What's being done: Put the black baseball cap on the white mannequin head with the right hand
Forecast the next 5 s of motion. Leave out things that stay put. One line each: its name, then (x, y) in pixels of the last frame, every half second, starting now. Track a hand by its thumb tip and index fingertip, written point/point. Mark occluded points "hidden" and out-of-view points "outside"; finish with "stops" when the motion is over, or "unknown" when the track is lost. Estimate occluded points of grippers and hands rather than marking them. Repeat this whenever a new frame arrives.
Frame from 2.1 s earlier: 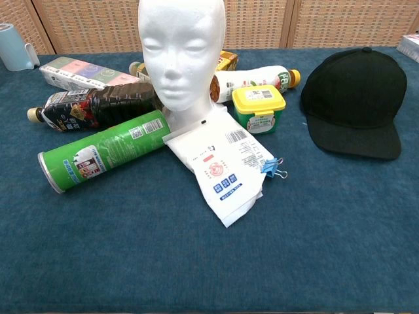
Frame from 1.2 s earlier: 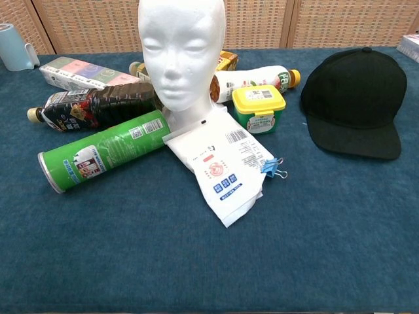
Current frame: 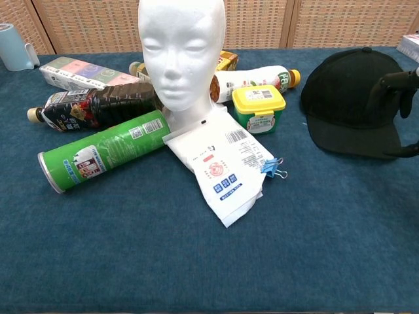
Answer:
black baseball cap: (354, 103) (354, 103) (354, 103) (354, 99) (355, 87) (351, 66) (345, 62) (342, 60) (349, 43) (354, 16) hidden
right robot hand: (384, 153)/(368, 113) (364, 159)/(351, 122) (352, 161)/(342, 127) (357, 155)/(350, 132) (362, 138)/(360, 123) (366, 105)/(373, 89) (352, 93)/(356, 77) (344, 84)/(346, 71) (358, 56)/(361, 41) (362, 19)/(368, 3) outside

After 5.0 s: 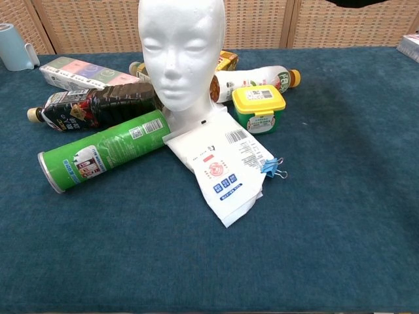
black baseball cap: hidden hidden hidden hidden hidden hidden (171, 0) (175, 7) (181, 12) stops
right robot hand: outside outside outside outside outside outside (172, 25)/(177, 13) (175, 37)/(181, 24) (182, 45)/(191, 28) (199, 49)/(191, 15) (257, 64)/(238, 15)

